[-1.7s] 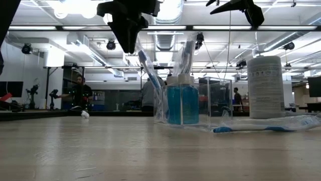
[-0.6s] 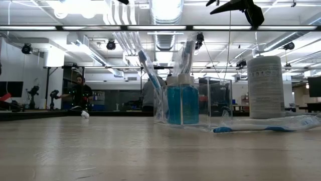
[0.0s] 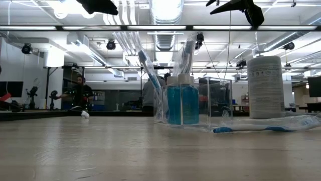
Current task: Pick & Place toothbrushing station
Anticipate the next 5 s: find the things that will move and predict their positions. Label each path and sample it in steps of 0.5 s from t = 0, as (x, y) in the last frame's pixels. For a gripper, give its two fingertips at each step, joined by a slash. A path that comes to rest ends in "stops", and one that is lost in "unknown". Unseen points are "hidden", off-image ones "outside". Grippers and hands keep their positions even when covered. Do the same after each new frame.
wrapped red and white toothbrush: (85, 115) (85, 115) (85, 115) (85, 115) (85, 115) (85, 115) (85, 115) (84, 115) (85, 115) (87, 116) (87, 108)
robot's left gripper: (116, 13)/(115, 9) (114, 20)/(115, 16) (106, 31)/(110, 27) (92, 50)/(98, 47) (79, 74)/(87, 73) (75, 96)/(83, 97) (80, 108)/(89, 109) (78, 111)/(87, 112) (81, 116)/(82, 116) (86, 114)/(86, 114) (93, 100)/(93, 100)

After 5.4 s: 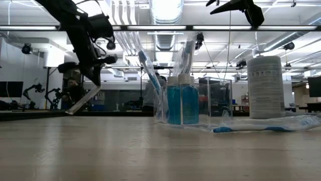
wrapped red and white toothbrush: (84, 100) (98, 89) (117, 55) (124, 37) (135, 22) (150, 10) (172, 8) (185, 11) (199, 21) (208, 34) (207, 47)
robot's left gripper: (98, 84)/(98, 84) (107, 72)/(107, 72) (119, 38)/(119, 38) (124, 14)/(124, 14) outside outside outside outside outside outside outside

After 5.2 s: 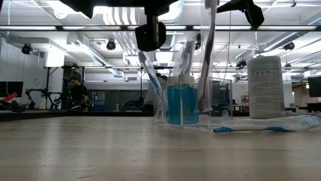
wrapped red and white toothbrush: (207, 52) (205, 59) (204, 63) (207, 63) (211, 63) stops
robot's left gripper: outside (196, 1)/outside (195, 8)/outside outside outside outside (143, 18)/(144, 3) outside outside (74, 7)/outside (67, 33)/(52, 21)

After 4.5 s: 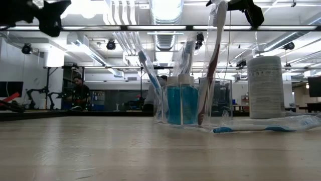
robot's left gripper: (74, 7)/outside (67, 33)/(52, 21) (65, 41)/(50, 31) stops
robot's right gripper: (207, 6)/(210, 13) (207, 7)/(210, 13) (207, 6)/(210, 13) (207, 7)/(210, 13) (207, 7)/(210, 13) (207, 6)/(209, 11) outside outside/(276, 4) (268, 17)/(272, 22) (315, 49)/outside outside

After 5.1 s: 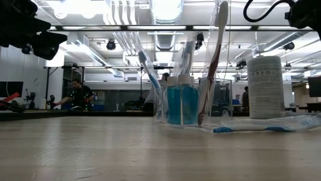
robot's right gripper: outside outside outside outside outside outside (275, 71)/(284, 76) (267, 79)/(275, 81) (270, 84)/(276, 85) (286, 89)/(289, 89) (278, 56)/(280, 59)

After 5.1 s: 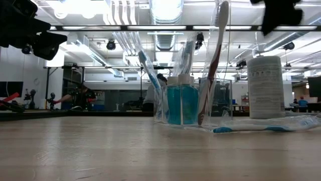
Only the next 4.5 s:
robot's left gripper: (65, 43)/(50, 32) (65, 43)/(50, 33) (64, 47)/(49, 38) stops
robot's right gripper: (266, 37)/(268, 41) (254, 4)/(254, 7) (272, 10)/(272, 14) outside outside outside outside outside outside outside

